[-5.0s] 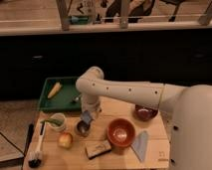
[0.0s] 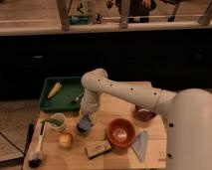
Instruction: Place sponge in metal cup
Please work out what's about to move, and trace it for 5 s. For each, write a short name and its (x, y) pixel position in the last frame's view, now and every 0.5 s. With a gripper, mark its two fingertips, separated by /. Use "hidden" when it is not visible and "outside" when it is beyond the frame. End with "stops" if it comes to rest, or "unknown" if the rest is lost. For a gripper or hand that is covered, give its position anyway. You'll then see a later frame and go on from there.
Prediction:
robot's right gripper: (87, 124)/(84, 123) (88, 124)/(85, 123) (89, 124)/(84, 122) (89, 124)/(85, 122) (86, 124)/(85, 124) (84, 124)/(83, 124) (90, 128)/(78, 123) (95, 129)/(73, 120) stops

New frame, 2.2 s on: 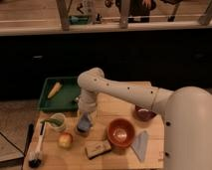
robot's right gripper: (85, 124)/(84, 124) (86, 125)/(81, 124) (93, 129)/(75, 121) (95, 129)/(73, 120) stops

